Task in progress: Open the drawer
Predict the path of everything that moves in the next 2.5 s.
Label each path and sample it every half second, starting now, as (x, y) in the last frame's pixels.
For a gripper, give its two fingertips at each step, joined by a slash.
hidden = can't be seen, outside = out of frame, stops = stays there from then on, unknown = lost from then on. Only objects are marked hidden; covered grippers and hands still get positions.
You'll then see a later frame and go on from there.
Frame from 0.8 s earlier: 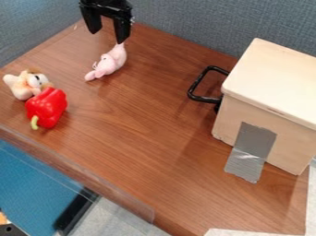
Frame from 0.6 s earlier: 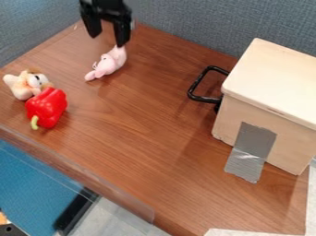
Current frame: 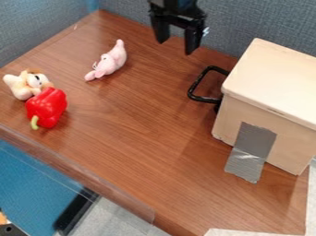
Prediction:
wooden drawer with red front and black handle: (261, 105) (261, 105) (261, 105) (258, 104) (237, 95) (212, 85)
black robot gripper: (162, 42)/(189, 54) (172, 74)/(199, 85) (181, 93)/(197, 100) (184, 99)/(193, 104) (166, 92)/(174, 96) (142, 83)/(150, 86)

